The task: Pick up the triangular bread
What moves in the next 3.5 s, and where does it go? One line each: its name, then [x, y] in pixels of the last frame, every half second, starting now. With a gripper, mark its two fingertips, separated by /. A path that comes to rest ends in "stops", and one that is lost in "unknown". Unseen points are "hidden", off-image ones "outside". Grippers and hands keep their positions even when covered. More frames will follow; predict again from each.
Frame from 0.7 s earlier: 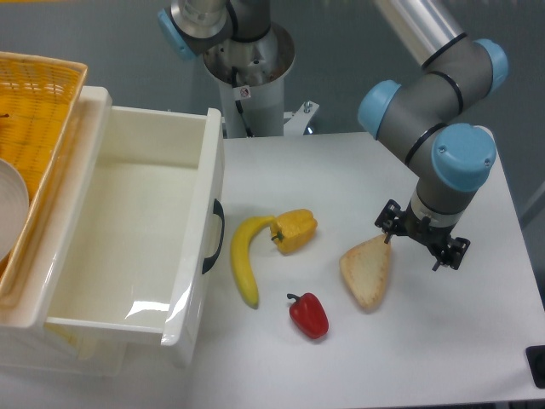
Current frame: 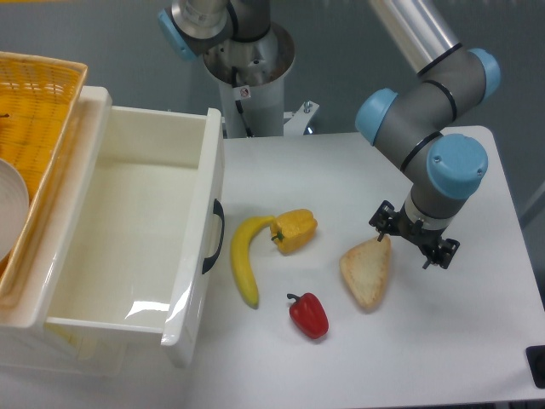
triangular bread slice: [367, 271] [367, 271] [367, 271] [367, 271] [371, 276] [383, 280] [394, 280] [397, 279]
gripper: [424, 267]/[381, 242] [412, 259]/[373, 234] [401, 257]/[364, 232] [391, 260]/[361, 240] [380, 252]/[380, 252] [399, 259]/[399, 259] [409, 257]/[409, 257] [414, 257]/[414, 257]

